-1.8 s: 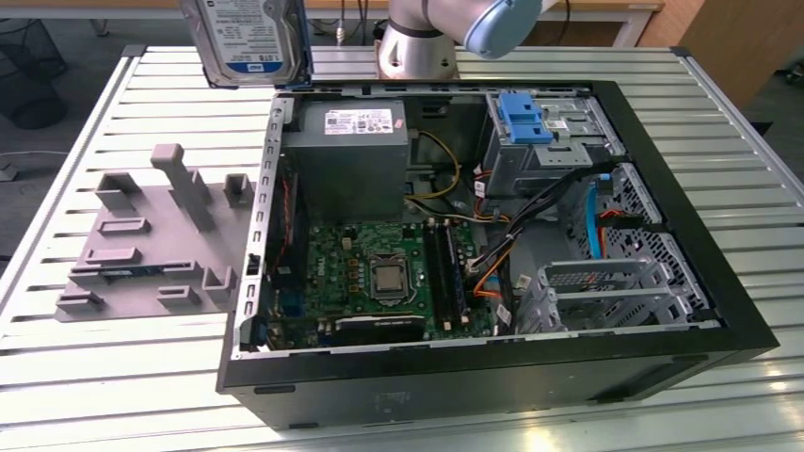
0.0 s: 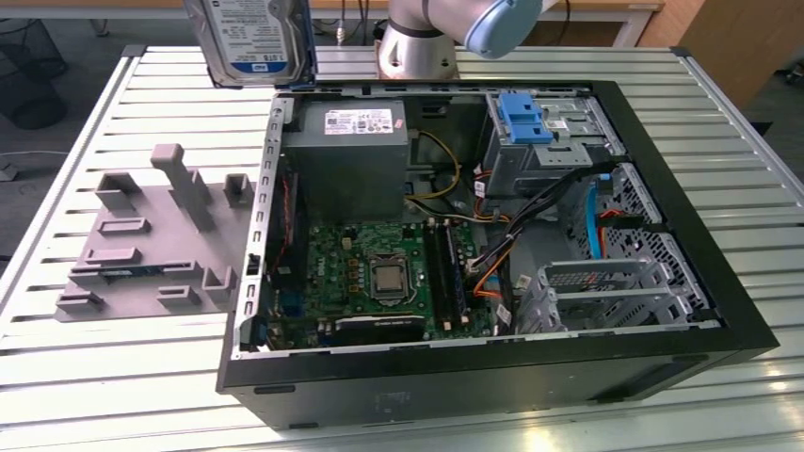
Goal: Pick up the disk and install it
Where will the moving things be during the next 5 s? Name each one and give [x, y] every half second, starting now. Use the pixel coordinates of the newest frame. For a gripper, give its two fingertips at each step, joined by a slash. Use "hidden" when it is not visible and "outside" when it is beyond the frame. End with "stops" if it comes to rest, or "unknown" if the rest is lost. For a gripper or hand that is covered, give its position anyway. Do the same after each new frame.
hard disk in blue caddy: [249, 25] [250, 25] [251, 25] [253, 25] [254, 25] [257, 25] [260, 25] [262, 25] stops

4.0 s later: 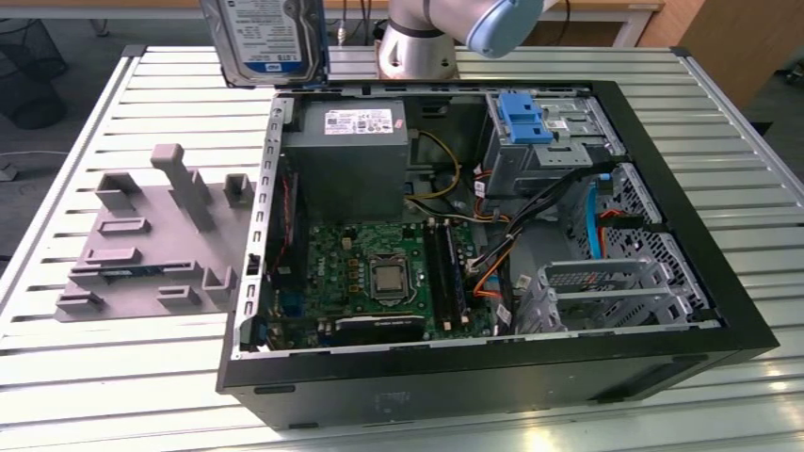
hard disk in blue caddy: [265, 25] [267, 25] [268, 25] [270, 25] [275, 25] [281, 25] [286, 25] [299, 25] [305, 25] stops

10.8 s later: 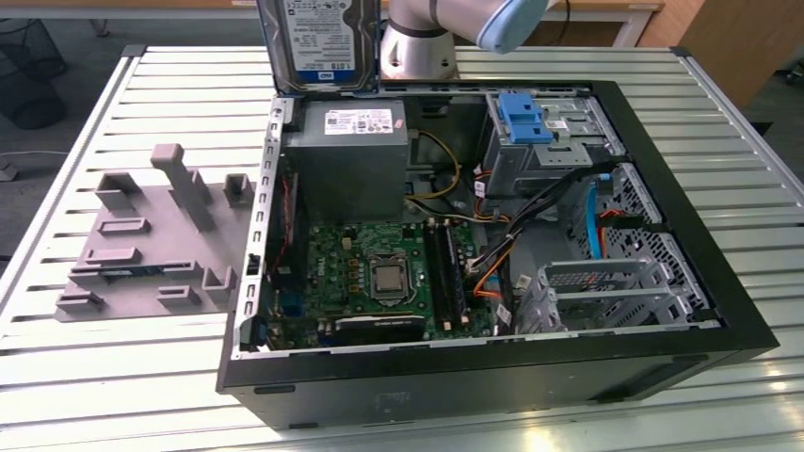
hard disk in blue caddy: [319, 33] [320, 33] [322, 33] [323, 34] [324, 34] [324, 36] [324, 37] [325, 38] [329, 38] [337, 38] [338, 38]

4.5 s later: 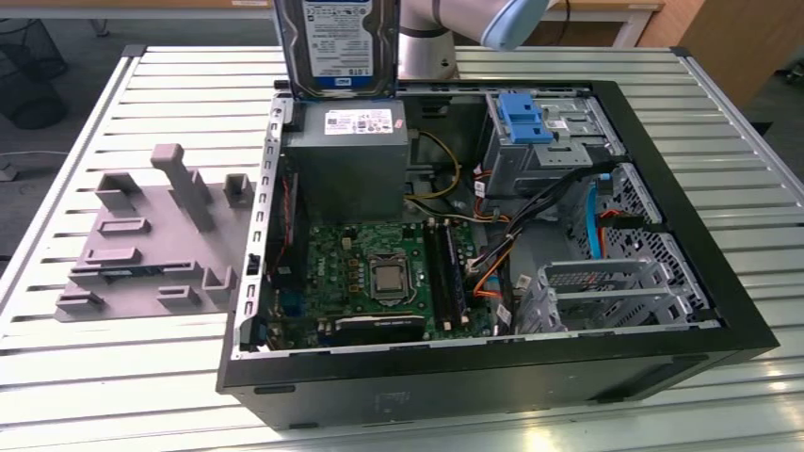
hard disk in blue caddy: [337, 38] [338, 38] [338, 40] [338, 44] [341, 44] [345, 45] [348, 45] [352, 45] [352, 49] [356, 52] [364, 53]
gripper: outside outside outside outside/[301, 5] outside/[304, 5] outside/[314, 6] outside/[316, 6] outside/[316, 6] outside/[316, 11] outside/[319, 13] outside/[329, 14]

